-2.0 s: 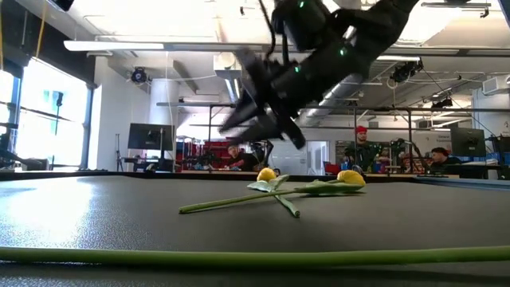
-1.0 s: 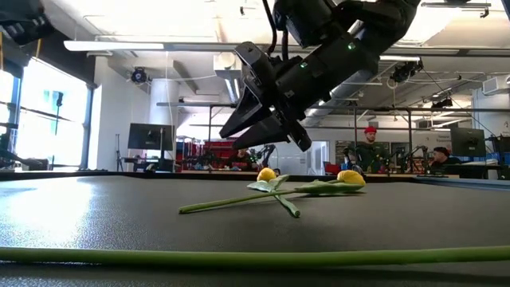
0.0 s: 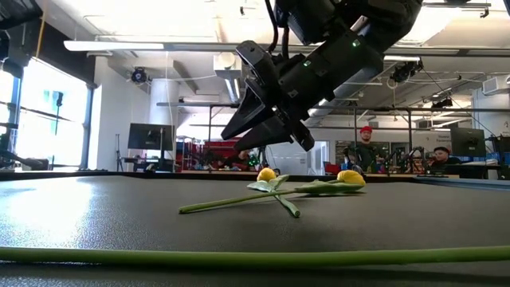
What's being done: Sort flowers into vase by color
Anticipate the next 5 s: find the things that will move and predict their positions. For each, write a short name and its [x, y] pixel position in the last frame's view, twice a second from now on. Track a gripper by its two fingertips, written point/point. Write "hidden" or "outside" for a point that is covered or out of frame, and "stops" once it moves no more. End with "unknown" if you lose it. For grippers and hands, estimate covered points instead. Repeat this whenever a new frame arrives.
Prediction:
right gripper: [222, 137]/[234, 149] [222, 137]/[235, 149] [223, 138]/[236, 150] [222, 137]/[235, 149] [210, 123]/[222, 137] [198, 108]/[209, 125] [163, 97]/[179, 114] [93, 91]/[122, 105] [24, 85]/[66, 97] [12, 88]/[56, 98] [16, 92]/[57, 103]

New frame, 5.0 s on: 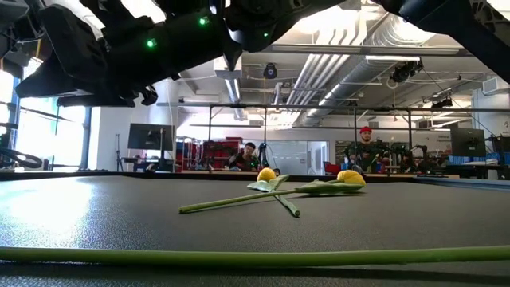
right gripper: [16, 92]/[57, 103] [22, 96]/[70, 109] [14, 98]/[70, 111] [2, 94]/[60, 108] [2, 96]/[61, 108] [3, 100]/[61, 112] [2, 102]/[59, 114] [0, 105]/[58, 117] [0, 101]/[55, 115] [0, 76]/[39, 99] [0, 35]/[4, 69]

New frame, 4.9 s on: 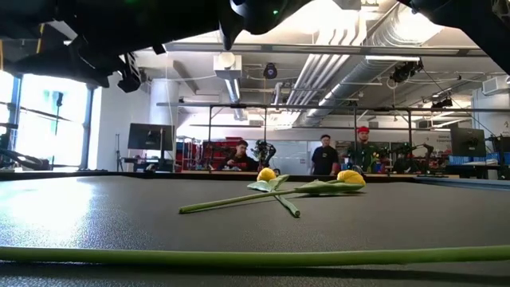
right gripper: [0, 36]/[4, 69] [0, 32]/[6, 68] [19, 36]/[47, 69] [37, 41]/[87, 71] [51, 43]/[119, 71] [44, 33]/[115, 64] [38, 23]/[112, 58] [32, 13]/[108, 52] [25, 2]/[104, 46] [22, 0]/[101, 44] [24, 0]/[105, 33]

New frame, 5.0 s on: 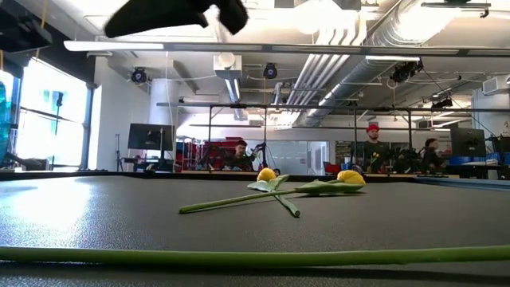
blue textured glass vase: [2, 121] [8, 125] [7, 130] stops
right gripper: [24, 0]/[105, 33] [54, 27]/[136, 60] [61, 38]/[140, 70] [38, 8]/[115, 46] [13, 0]/[82, 33] [8, 0]/[64, 16] [8, 0]/[52, 0] outside outside outside outside

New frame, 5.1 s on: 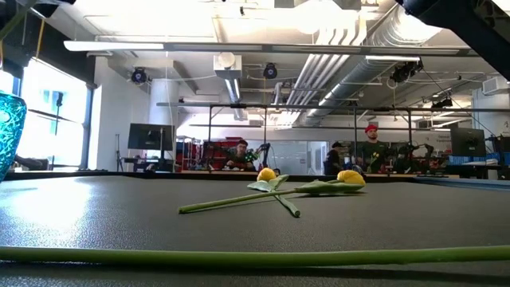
right gripper: outside outside outside outside outside outside [190, 84]/[215, 96] [268, 148]/[288, 141] [282, 105]/[310, 106] [233, 65]/[255, 84] [197, 42]/[228, 67]

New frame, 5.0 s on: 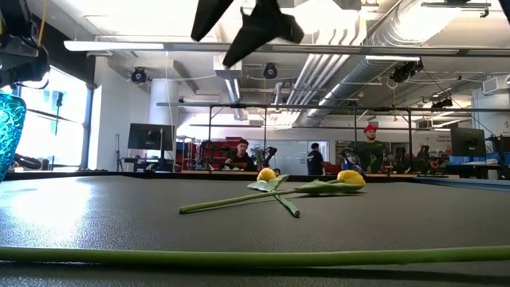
flower with long green stem: [263, 259] [263, 259] [263, 259] [263, 259] [263, 259] [263, 259] [263, 259] [263, 234] [243, 147] [197, 46] [164, 35]
right gripper: [195, 41]/[226, 66] [185, 31]/[220, 54] [218, 71]/[258, 88] [302, 86]/[335, 94] [414, 142]/[449, 123] [508, 224]/[508, 224] [508, 248]/[508, 253] [500, 221]/[508, 225] [416, 119]/[431, 123] [265, 3]/[271, 8] [215, 1]/[221, 2]

